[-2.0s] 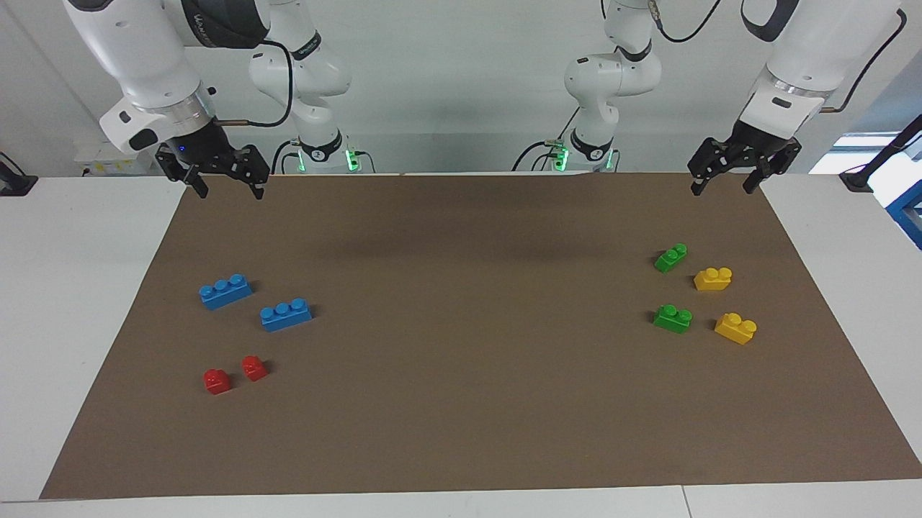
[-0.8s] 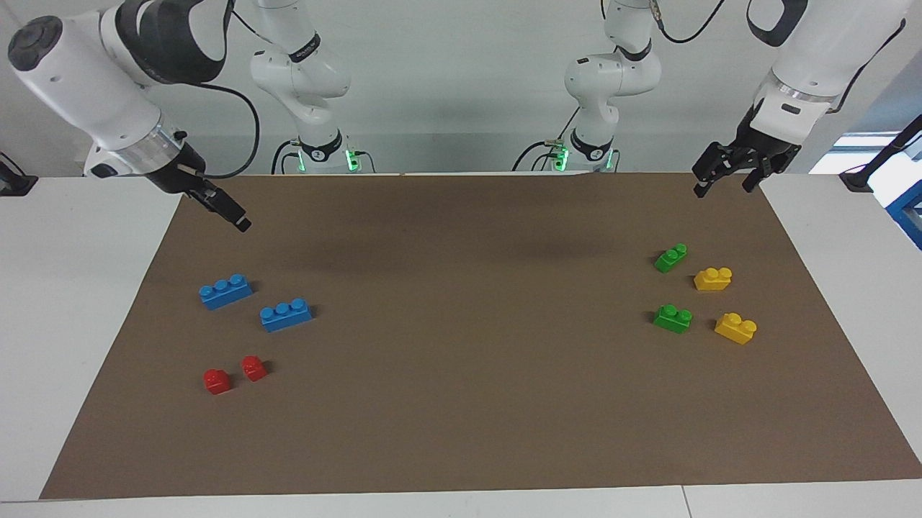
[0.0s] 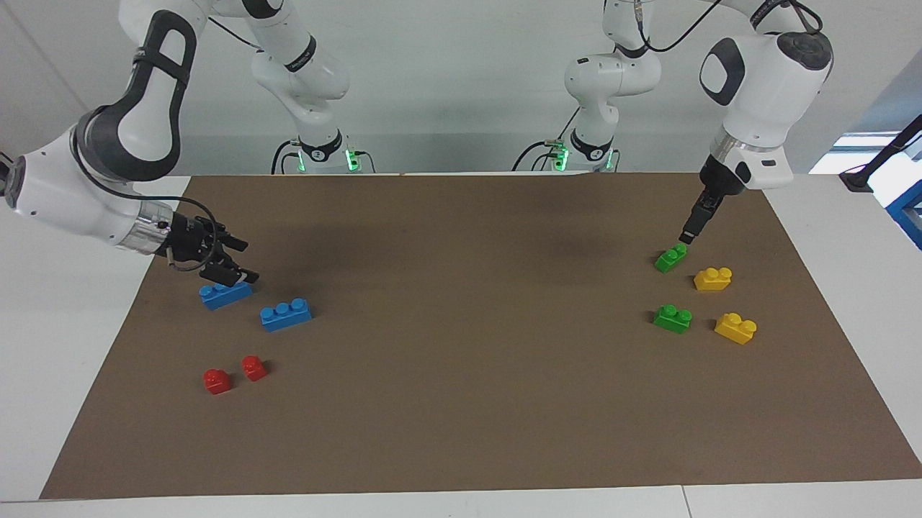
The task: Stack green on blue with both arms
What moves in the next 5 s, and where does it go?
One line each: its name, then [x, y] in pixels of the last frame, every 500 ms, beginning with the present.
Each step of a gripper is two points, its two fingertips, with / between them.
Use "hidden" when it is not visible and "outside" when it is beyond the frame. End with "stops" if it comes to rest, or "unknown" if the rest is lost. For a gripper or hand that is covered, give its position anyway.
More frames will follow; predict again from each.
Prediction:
blue toy brick: [285, 314] [285, 314] [285, 314] [285, 314] [285, 314] [285, 314] [285, 314] [285, 314] [296, 313] [324, 304] [374, 286]
robot's left gripper: [688, 240]/[702, 215] [674, 280]/[681, 249] [678, 309]/[684, 276] [680, 331]/[684, 298] [677, 331]/[682, 298] [672, 330]/[678, 298] [676, 332]/[680, 301] [674, 332]/[676, 306] [675, 327]/[676, 315] [679, 329]/[680, 317] [681, 319]/[680, 306]
robot's right gripper: [246, 249]/[256, 278] [250, 268]/[259, 299] [257, 279]/[266, 311] [263, 292]/[270, 325] [267, 300]/[274, 332] [272, 303]/[278, 335] [279, 314]/[281, 326] [278, 315]/[281, 327] [286, 313]/[288, 326] [314, 304]/[316, 318] [364, 282]/[365, 297]

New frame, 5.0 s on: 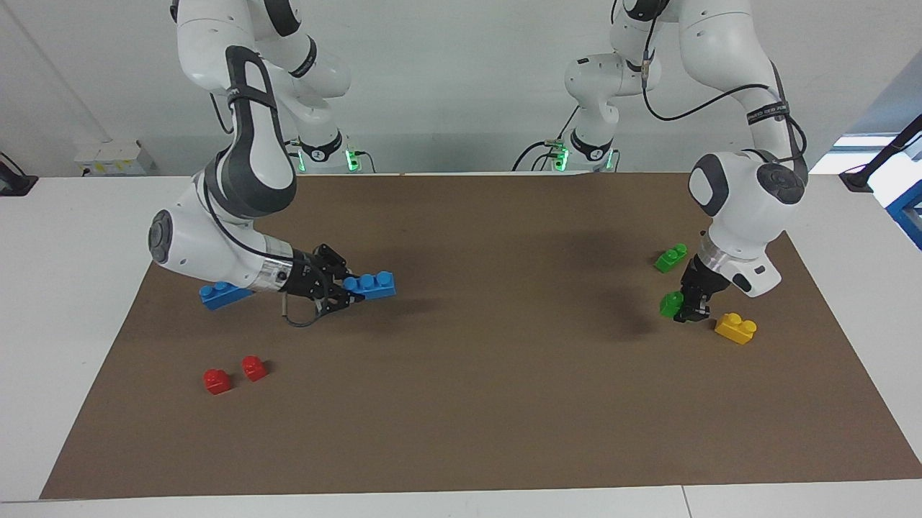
blue toy brick: [370, 286] [421, 281] [486, 285] [518, 285] [530, 287] [530, 287] stops
green toy brick: [677, 305] [650, 290] [606, 272] [585, 265] [579, 261] [568, 260] [559, 259] [548, 260] [540, 265] [532, 270] [530, 273]
robot's left gripper: [682, 320]/[681, 307] [658, 304]/[652, 291] [612, 286]/[608, 273] [590, 278]/[586, 264] [585, 274]/[581, 261] [580, 274]/[577, 261] [563, 274]/[561, 262] [547, 275]/[545, 263] [541, 280]/[539, 268] [535, 284]/[533, 272] [534, 288]/[532, 277]
robot's right gripper: [359, 284]/[361, 299] [409, 277]/[410, 292] [473, 280]/[473, 294] [516, 282]/[515, 295] [525, 285]/[525, 297] [520, 284]/[522, 296] [515, 284]/[518, 296] stops

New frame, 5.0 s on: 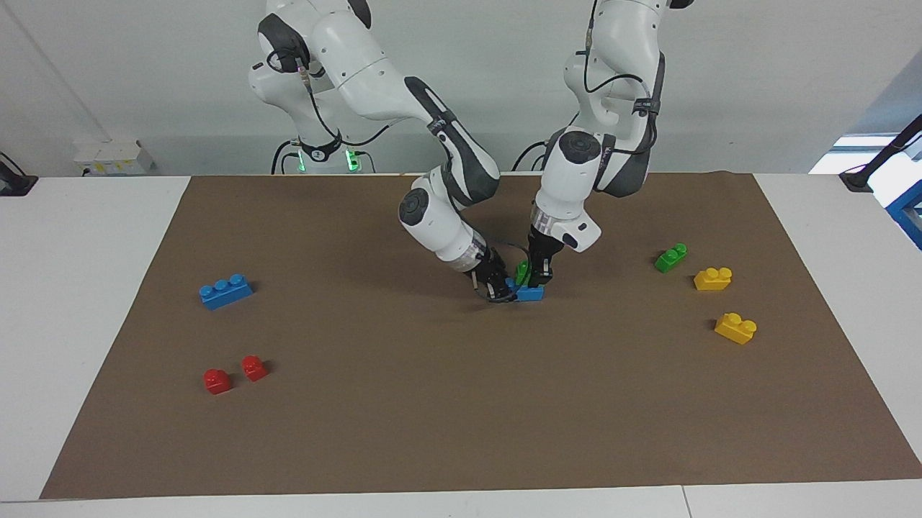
robot's left gripper: [534, 288]/[532, 277] [534, 292]/[533, 281] [533, 294]/[532, 284] [533, 295]/[532, 284] [538, 307]/[537, 279] [538, 307]/[537, 278] [538, 307]/[537, 278] [541, 307]/[539, 276] [576, 290]/[572, 256] [602, 284]/[607, 252] [677, 246]/[701, 224]
robot's right gripper: [513, 287]/[514, 299] [513, 288]/[514, 299] [513, 288]/[514, 300] [513, 288]/[514, 300] [513, 289]/[514, 300] [508, 280]/[511, 306] [505, 276]/[509, 308] [466, 264]/[469, 301] [447, 258]/[450, 295] [410, 256]/[414, 295] [340, 252]/[351, 287]

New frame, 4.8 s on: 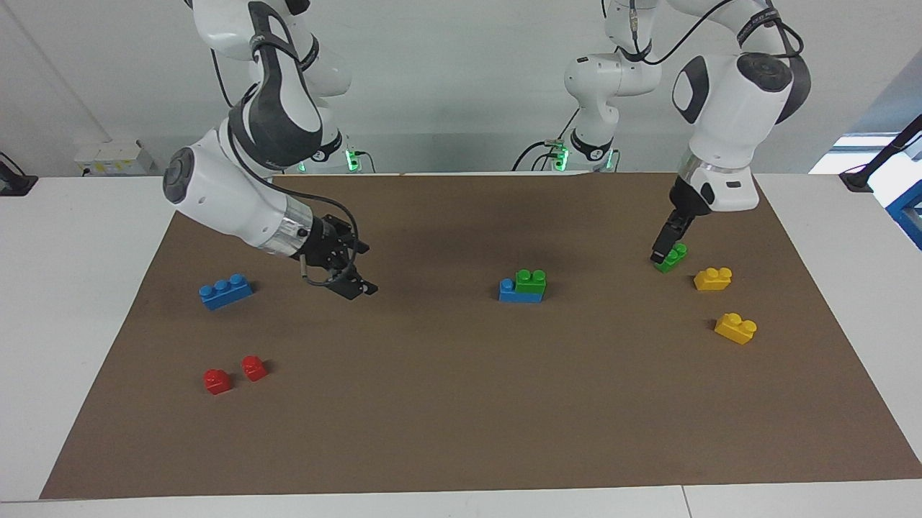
robot's left gripper: [659, 260]/[676, 234] [692, 232]/[725, 217] [700, 222]/[739, 211] [702, 207]/[747, 200] [700, 199]/[747, 196] [695, 201]/[742, 198] [693, 205]/[739, 202] stops
robot's right gripper: [368, 252]/[376, 290] [292, 245]/[312, 273] [204, 236]/[239, 251] [165, 217]/[213, 223] [184, 200]/[235, 203] [186, 197]/[236, 200] [180, 192]/[230, 196] [175, 190]/[225, 194] stops

